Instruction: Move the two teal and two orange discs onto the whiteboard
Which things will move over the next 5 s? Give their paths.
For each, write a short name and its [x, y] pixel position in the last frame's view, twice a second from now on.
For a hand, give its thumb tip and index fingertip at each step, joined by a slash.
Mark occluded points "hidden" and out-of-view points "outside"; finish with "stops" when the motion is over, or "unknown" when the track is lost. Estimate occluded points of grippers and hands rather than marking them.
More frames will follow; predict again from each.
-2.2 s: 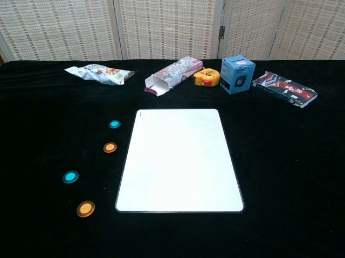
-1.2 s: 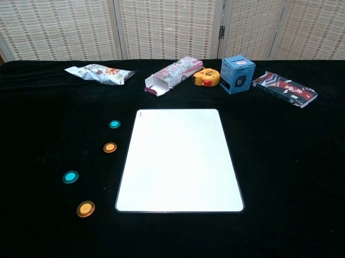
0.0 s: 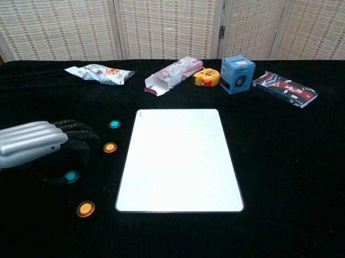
teal disc: [71, 177] [71, 177] [71, 176] [71, 174] [83, 159] [121, 136] [147, 131] [152, 135] [154, 138] stops
silver and black robot hand: [66, 180]/[87, 163] [65, 184]/[84, 169] [64, 185]/[81, 170] [64, 180]/[77, 168] [77, 166]/[90, 153] [115, 142]/[127, 131] [141, 137]/[152, 127] [145, 137]/[159, 124] [133, 133]/[150, 118] [105, 129]/[115, 120] [110, 129]/[118, 121]

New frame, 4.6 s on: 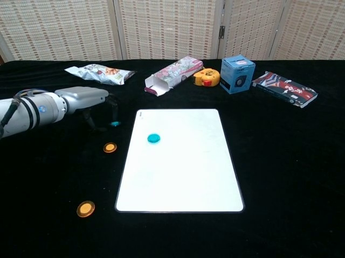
teal disc: [115, 124] [117, 125] [118, 123] [142, 116] [152, 124] [145, 131] [139, 135] stops
silver and black robot hand: [106, 130]/[115, 121] [111, 129]/[119, 121] [113, 126]/[120, 119] [136, 120]/[144, 111] [146, 128]/[154, 119] [139, 135]/[147, 126] [133, 139]/[143, 130] [126, 137]/[138, 126] [107, 135]/[121, 125] [104, 150]/[118, 140] [105, 153]/[118, 142]

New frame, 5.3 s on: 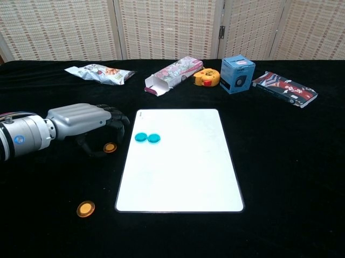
orange disc: [110, 147] [110, 145] [107, 139] [134, 146] [158, 158] [163, 169] stops
silver and black robot hand: [106, 154]/[119, 144] [106, 151]/[116, 142] [103, 145]/[114, 135] [130, 152]/[142, 143] [152, 164]/[167, 154] [150, 170]/[171, 157] [116, 168]/[134, 158] [83, 197]/[105, 186] [78, 214]/[101, 201] [78, 216]/[99, 203] [77, 216]/[96, 204]

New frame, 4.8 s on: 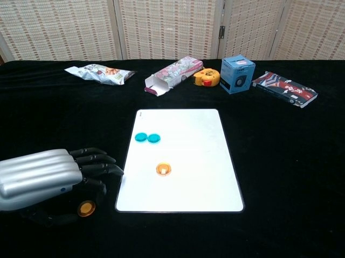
orange disc: [86, 209] [85, 210] [85, 208] [106, 171] [134, 160] [144, 163] [143, 167] stops
silver and black robot hand: [78, 217]/[98, 205] [77, 215]/[95, 203] [76, 211]/[93, 200] [97, 176]/[113, 164] [126, 165]/[140, 155] [136, 166]/[149, 157] [136, 169]/[149, 161] [127, 146]/[154, 120] [45, 88]/[64, 54] outside outside

